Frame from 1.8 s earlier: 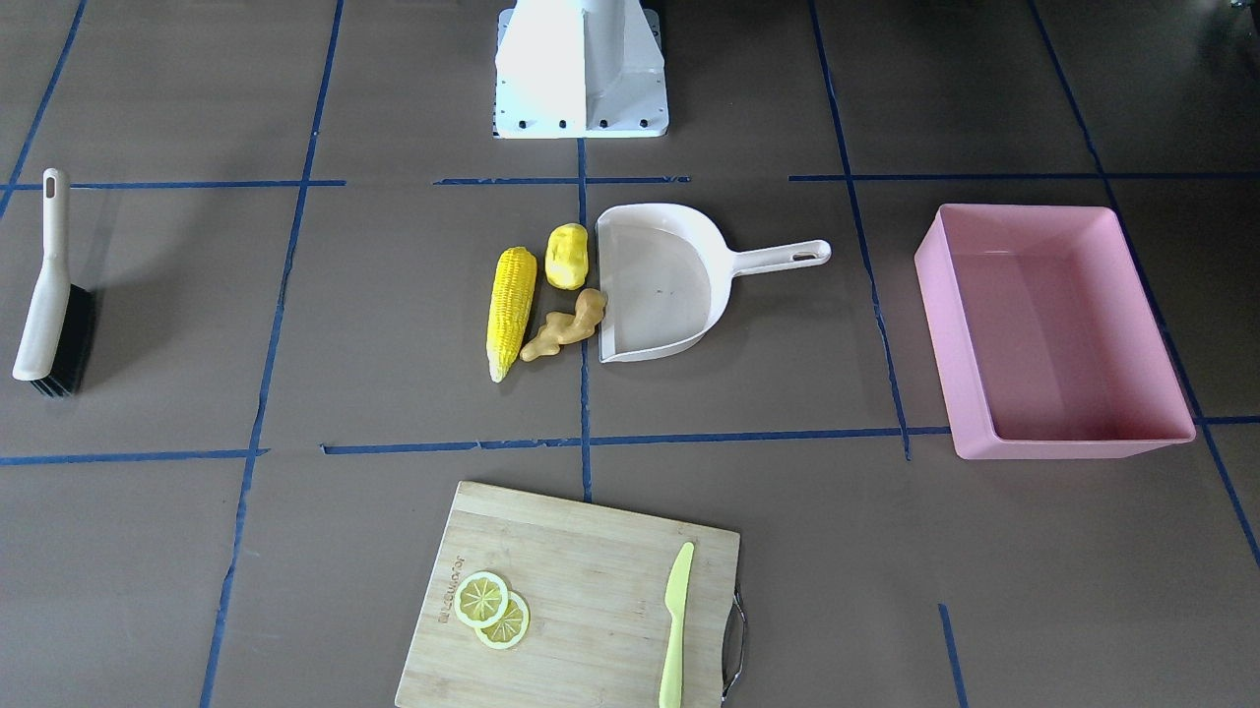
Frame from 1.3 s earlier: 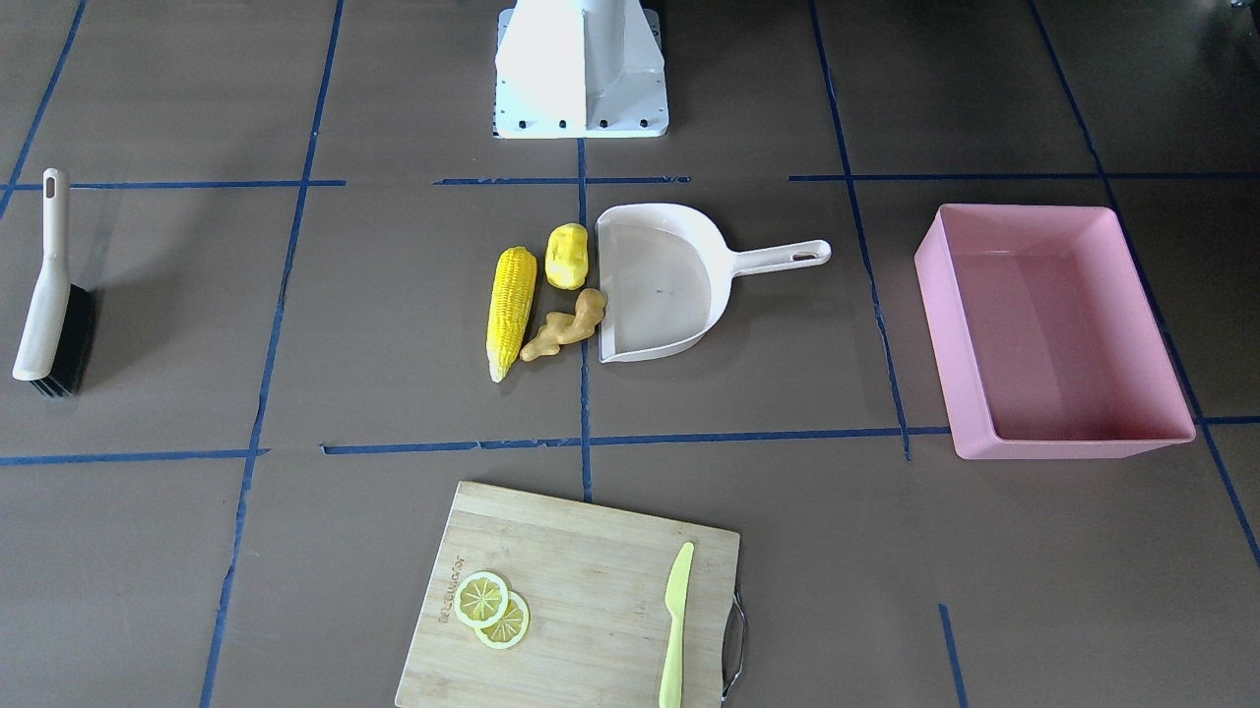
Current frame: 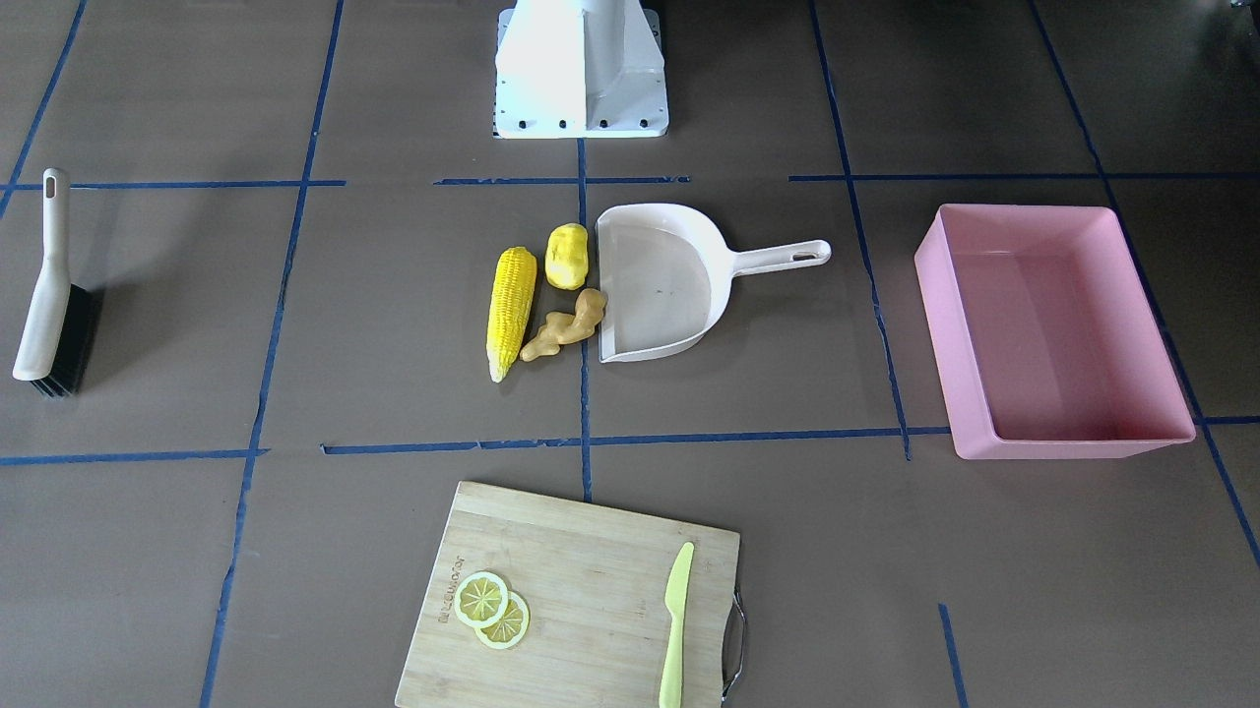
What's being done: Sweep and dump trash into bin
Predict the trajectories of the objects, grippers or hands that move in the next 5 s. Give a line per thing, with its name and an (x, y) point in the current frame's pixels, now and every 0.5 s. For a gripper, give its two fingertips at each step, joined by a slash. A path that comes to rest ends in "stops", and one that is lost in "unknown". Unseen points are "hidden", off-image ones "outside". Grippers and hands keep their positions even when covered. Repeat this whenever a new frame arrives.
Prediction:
white brush with black bristles: (53, 307) (53, 307) (53, 307) (53, 307) (91, 301) (130, 296) (177, 291) (263, 292) (333, 293) (344, 290) (349, 289)
robot's left gripper: outside outside outside outside outside/(1181, 221) (1036, 263)/(971, 208) (852, 250)/(814, 187) (812, 275)/(789, 212) (802, 292)/(791, 231) (782, 288)/(776, 232) (780, 285)/(774, 235)
robot's right gripper: outside (60, 225)/outside (103, 234)/(35, 239) (123, 239)/(63, 243) (104, 238)/(83, 240) (129, 227)/(110, 230) (197, 217)/(179, 223) (288, 226)/(270, 231) (354, 221)/(336, 225) (365, 219)/(347, 223) (367, 218)/(348, 221)

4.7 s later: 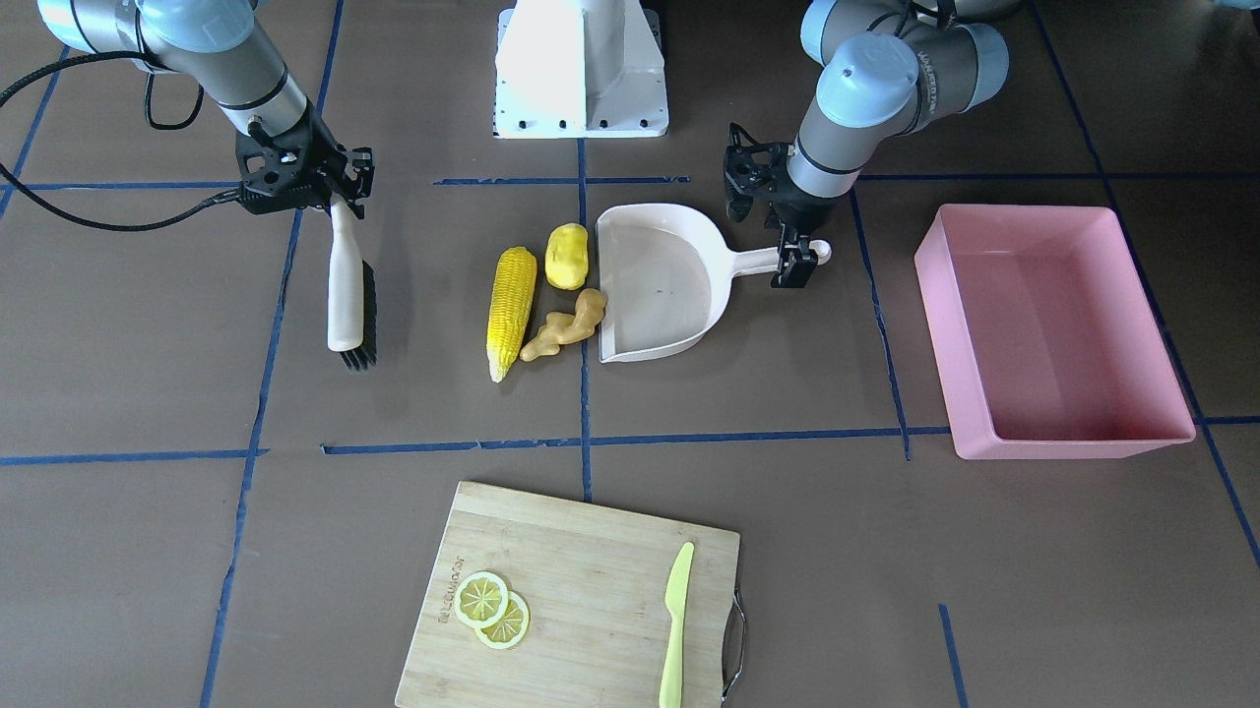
white brush with black bristles: (349, 289) (350, 289) (353, 288) (361, 285) (375, 281) (399, 274) (423, 268) (433, 271) (442, 274) (459, 276) (477, 269)
white dustpan: (675, 277) (675, 274) (676, 273) (678, 279) (679, 284) (677, 286) (675, 289) (676, 296) (676, 303) (668, 304) (654, 300)
robot's left gripper: (779, 286)/(773, 232) (781, 281)/(777, 243) (783, 275)/(781, 255) (785, 279)/(783, 259) (788, 290)/(786, 271) (787, 292)/(785, 272) (786, 292)/(783, 272) (788, 299)/(784, 280) (792, 303)/(788, 284) (782, 300)/(778, 281) (766, 293)/(762, 274)
robot's right gripper: (366, 218)/(348, 222) (367, 218)/(349, 221) (368, 218)/(349, 222) (371, 217)/(353, 220) (393, 210)/(375, 213) (421, 202)/(403, 205) (442, 196)/(425, 199) (446, 196)/(429, 198) (459, 201)/(441, 204) (473, 203)/(455, 205) (493, 199)/(476, 202)

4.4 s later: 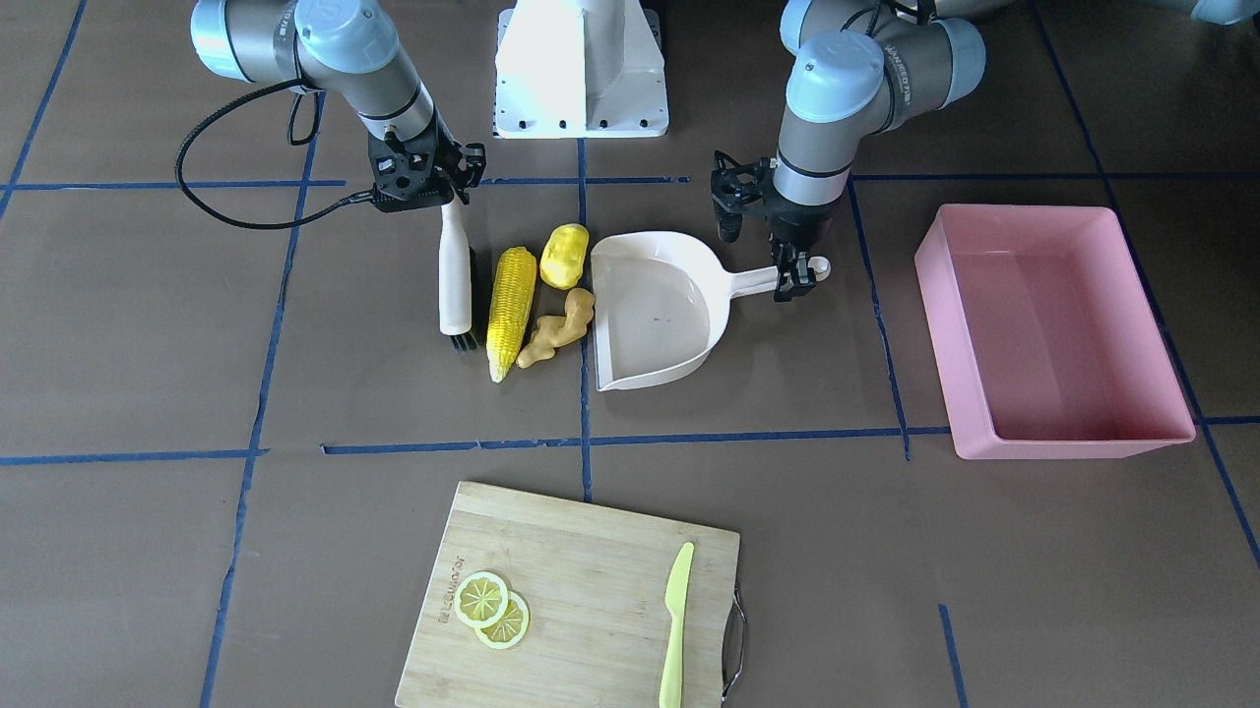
white brush with black bristles: (457, 277) (475, 269) (494, 261) (512, 258) (530, 257) (543, 253) (527, 244) (434, 236) (312, 241) (169, 258) (110, 259)
white dustpan: (669, 305) (655, 300) (641, 296) (635, 294) (631, 294) (628, 293) (625, 292) (615, 299) (668, 308) (790, 316) (951, 314)
yellow corn cob: (510, 311) (521, 308) (531, 305) (550, 298) (571, 288) (589, 281) (594, 282) (590, 288) (647, 295) (771, 302) (938, 299)
lumpy yellow potato: (563, 256) (584, 258) (606, 261) (615, 263) (622, 266) (628, 268) (634, 270) (631, 274) (686, 276) (805, 277) (975, 274)
tan ginger root: (559, 328) (558, 331) (557, 334) (564, 336) (574, 337) (583, 339) (591, 341) (592, 348) (659, 365) (797, 387) (971, 380)
robot's left gripper: (784, 301)/(780, 282) (768, 293)/(764, 275) (751, 288)/(747, 269) (741, 284)/(736, 266) (738, 287)/(733, 269) (735, 285)/(730, 267) (734, 284)/(729, 266) (729, 285)/(722, 267) (757, 284)/(747, 264) (922, 281)/(907, 258) (1163, 264)/(1142, 242)
robot's right gripper: (471, 203)/(454, 206) (491, 200)/(474, 203) (507, 195)/(490, 198) (530, 187)/(513, 190) (548, 194)/(531, 197) (564, 188)/(547, 191) (555, 171)/(537, 175) (493, 156)/(474, 157) (365, 161)/(345, 161) (220, 178)/(199, 178) (104, 175)/(81, 176)

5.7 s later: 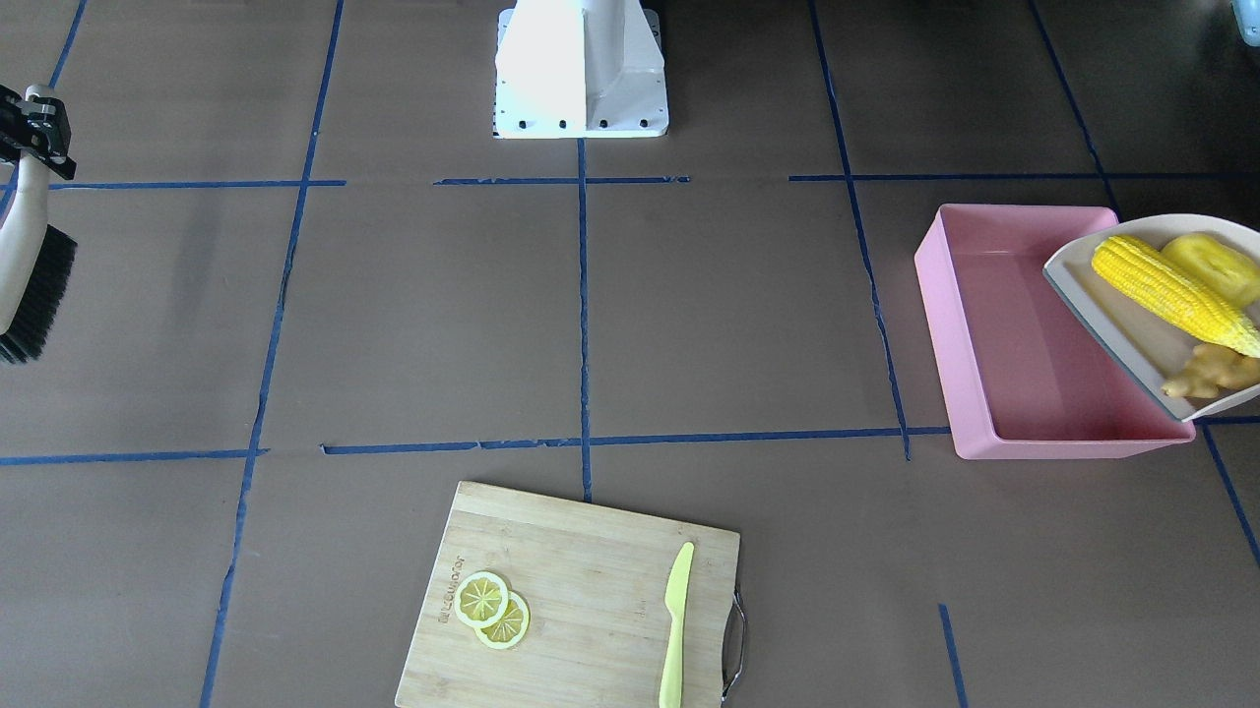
white dustpan: (1175, 311) (1189, 310) (1204, 309) (1185, 303) (1095, 294) (942, 287) (790, 280) (685, 278) (679, 285) stops
yellow corn cob: (1171, 293) (1105, 288) (1039, 282) (1004, 276) stops
lumpy yellow potato: (1213, 269) (1164, 288) (1115, 306) (1078, 338) (1063, 368) stops
tan ginger root: (1215, 370) (1122, 378) (1029, 385) (982, 389) stops
robot's left gripper: outside outside outside outside outside (1056, 277)/(1045, 253) (852, 264)/(846, 242) (796, 273)/(792, 252) (792, 281)/(789, 261) stops

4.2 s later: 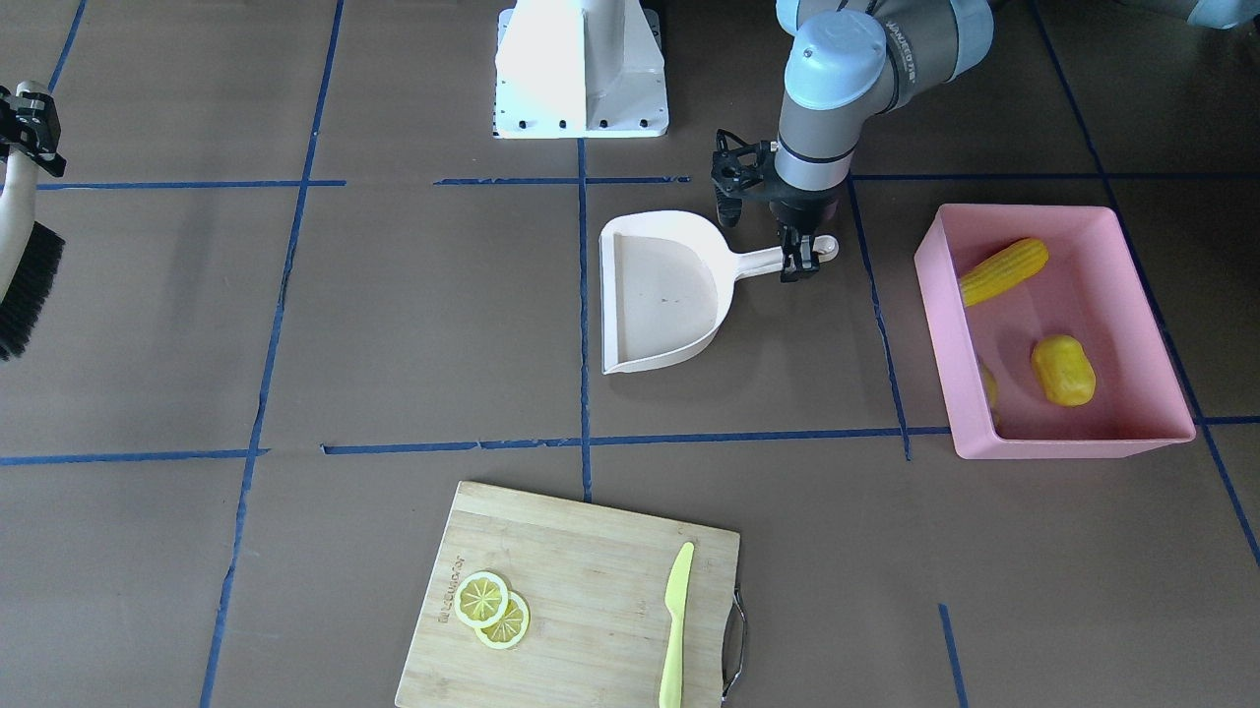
white brush with black bristles: (18, 258) (16, 256) (14, 255) (11, 258) (5, 278) (9, 299) (16, 317) (32, 319) (48, 320) stops
robot's left gripper: (790, 281)/(787, 261) (789, 282)/(786, 262) (794, 290)/(787, 246) (907, 317)/(878, 259) (1119, 349)/(1052, 292) (1201, 340)/(1116, 291) (1213, 329)/(1124, 290) stops
robot's right gripper: (70, 173)/(47, 174) (71, 173)/(48, 174) (69, 173)/(46, 174) (54, 165)/(31, 166) (38, 188)/(17, 189) (39, 218)/(18, 218) (61, 241)/(41, 242) (87, 251)/(68, 252) (95, 250)/(77, 251) (100, 249)/(77, 251) (112, 244)/(44, 250)

